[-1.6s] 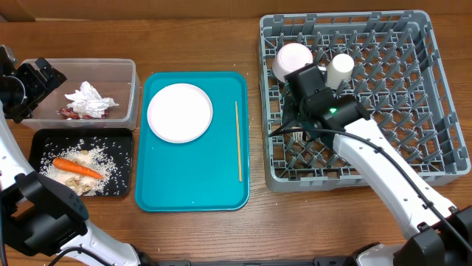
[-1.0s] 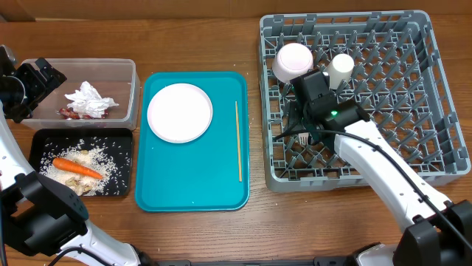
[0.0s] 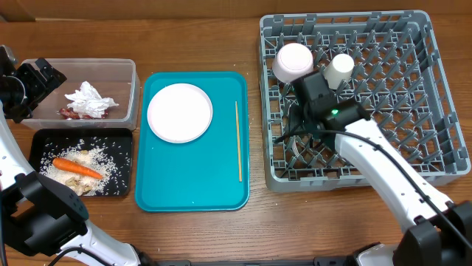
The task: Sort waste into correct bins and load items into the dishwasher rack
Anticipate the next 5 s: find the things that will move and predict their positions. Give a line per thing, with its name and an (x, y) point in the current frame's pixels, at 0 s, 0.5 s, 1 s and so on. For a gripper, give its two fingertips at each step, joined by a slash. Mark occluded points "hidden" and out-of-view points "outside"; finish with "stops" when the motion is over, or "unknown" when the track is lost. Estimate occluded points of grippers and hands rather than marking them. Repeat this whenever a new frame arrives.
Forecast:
robot's right gripper: (297, 119)/(310, 119) (260, 121)/(271, 120) (236, 145)/(247, 143) (234, 144)/(244, 142) (226, 149)/(236, 146) (227, 146)/(237, 143) (230, 147)/(240, 145) (234, 149)/(240, 148) (235, 149)/(239, 148) (233, 150)/(241, 148) (238, 149)/(239, 149)

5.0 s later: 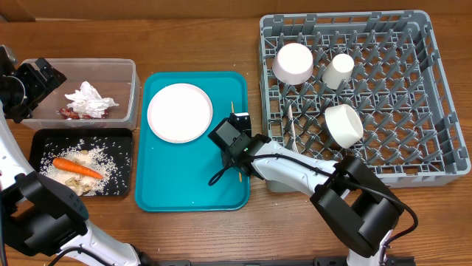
wooden chopstick: (236, 142) (234, 134) (232, 129) hidden (314, 103) (308, 115) (304, 118) (303, 124) (302, 130) stops
robot's right gripper: (238, 149)/(239, 149) (239, 146)/(239, 146) (237, 131)/(237, 131) (298, 108)/(298, 108) (313, 113)/(313, 113) (307, 124)/(307, 124) (305, 126)/(305, 126) (299, 127)/(310, 126) (282, 100)/(296, 99) (229, 111)/(242, 108) (205, 118)/(217, 115)

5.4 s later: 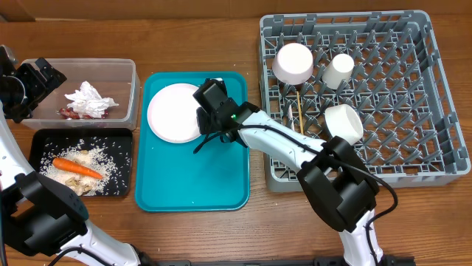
pale pink plate: (180, 113) (180, 113) (181, 113) (182, 127) (184, 129) (185, 129) (187, 128) (188, 130) (189, 131) (201, 128) (253, 105)
robot's right gripper: (203, 118)/(215, 115) (209, 119)/(218, 117) (209, 118)/(217, 117) (211, 117)/(214, 117) (213, 119)/(215, 118) (215, 121)/(217, 121) (218, 128)/(223, 127) (218, 136)/(223, 135) (219, 134)/(220, 134) (227, 120)/(227, 120) (263, 98)/(263, 98)

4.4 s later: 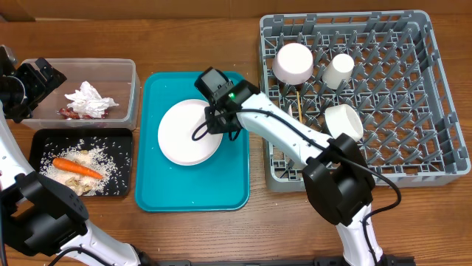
pale pink plate: (190, 132) (243, 110) (295, 87) (348, 64) (342, 80) (336, 86) (331, 89) (326, 91) (322, 94) stops
robot's right gripper: (223, 123)/(224, 123) (250, 101)/(250, 101) (347, 79)/(347, 79) (384, 63)/(384, 63) (368, 76)/(368, 76) (362, 84)/(362, 84) (341, 87)/(345, 86) (332, 91)/(352, 87) (317, 79)/(344, 76) (338, 65)/(385, 70) (337, 67)/(384, 73)

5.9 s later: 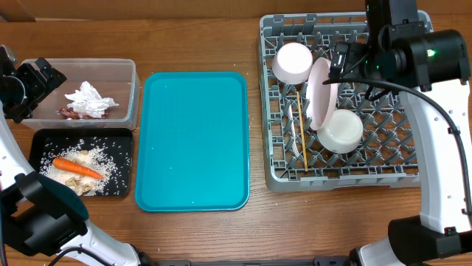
robot's right gripper: (337, 67)/(383, 73) (345, 66)/(394, 73) (398, 90)/(458, 101) (469, 160)/outside (431, 182)/outside (402, 159)/(444, 161) (379, 145)/(416, 144) (362, 140)/(392, 141) (351, 142)/(379, 144) (329, 152)/(366, 149) (325, 154)/(362, 148)

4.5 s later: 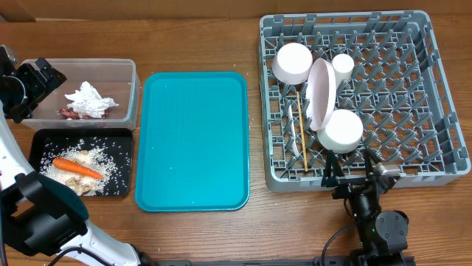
robot's left gripper: (38, 103)/(65, 78) (38, 103)/(65, 78) (38, 103)/(65, 78) (38, 103)/(65, 78) (38, 103)/(65, 77) (20, 76)/(64, 55) (142, 70)/(190, 81) (135, 121)/(184, 140) (149, 139)/(191, 155) (159, 133)/(198, 152) (160, 149)/(197, 163)

